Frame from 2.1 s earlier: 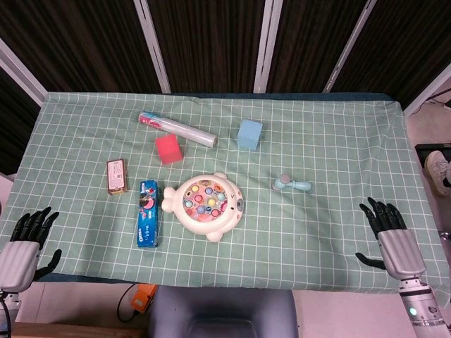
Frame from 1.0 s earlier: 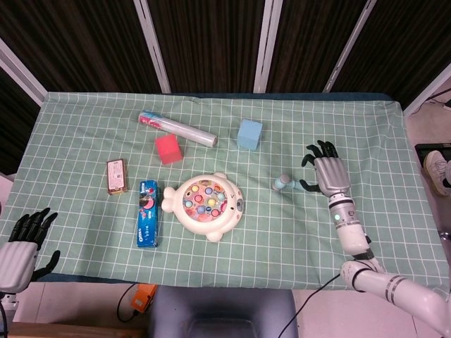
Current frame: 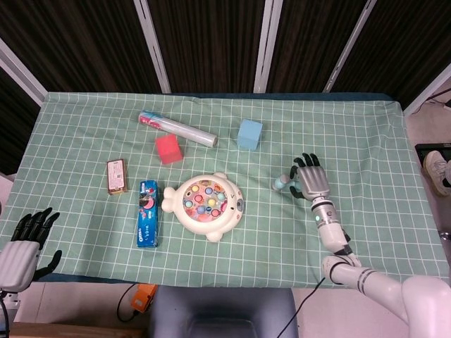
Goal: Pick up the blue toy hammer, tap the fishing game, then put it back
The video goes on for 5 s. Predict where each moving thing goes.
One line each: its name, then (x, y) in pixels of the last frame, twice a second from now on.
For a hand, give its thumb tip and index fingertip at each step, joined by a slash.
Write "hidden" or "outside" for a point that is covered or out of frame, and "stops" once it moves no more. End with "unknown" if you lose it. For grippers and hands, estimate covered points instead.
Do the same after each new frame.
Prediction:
blue toy hammer: (291, 184) (291, 184) (291, 184) (291, 183) (290, 182) (291, 181) (292, 181) (279, 181) (245, 189) (214, 200) (210, 204)
left hand: (60, 251)/(59, 213) (59, 251)/(58, 213) (58, 251)/(58, 213) (58, 251)/(57, 213) (58, 251)/(56, 213) (57, 251)/(56, 213) (56, 251)/(55, 213) (57, 251)/(56, 213) (55, 251)/(53, 213) stops
right hand: (290, 187)/(291, 178) (288, 186)/(290, 179) (287, 186)/(290, 178) (286, 186)/(290, 177) (285, 185)/(290, 177) (285, 184)/(290, 178) (285, 184)/(290, 179) (274, 183)/(280, 178) (243, 193)/(245, 185) (216, 205)/(212, 195) (213, 210)/(207, 199)

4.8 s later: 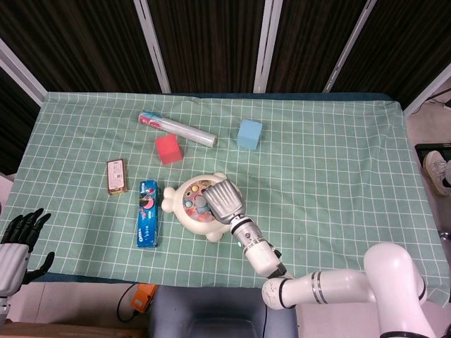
blue toy hammer: (209, 203) (210, 206) (214, 198) (217, 199) (226, 189) (230, 190) (239, 184) (285, 182) (313, 182) (308, 186) (308, 187)
right hand: (213, 208)/(207, 198) (212, 212)/(206, 201) (215, 204)/(211, 193) (217, 205)/(214, 194) (225, 195)/(223, 184) (228, 196)/(226, 185) (237, 188)/(237, 180) (282, 185)/(286, 178) (308, 185)/(314, 180) (303, 188)/(309, 183) (302, 190)/(309, 185)

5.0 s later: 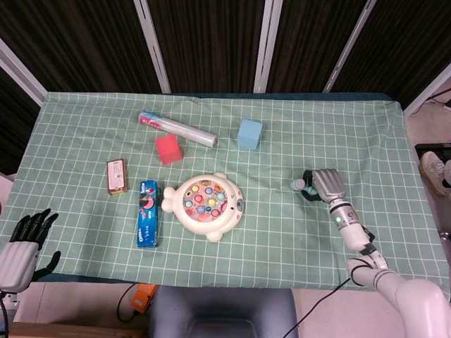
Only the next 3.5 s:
right hand: (302, 190)/(309, 185) (304, 192)/(310, 186) (307, 193)/(311, 185) (310, 193)/(312, 182) (308, 187)/(313, 178) (308, 184)/(313, 176) (311, 180)/(316, 171) (323, 214)/(326, 175)

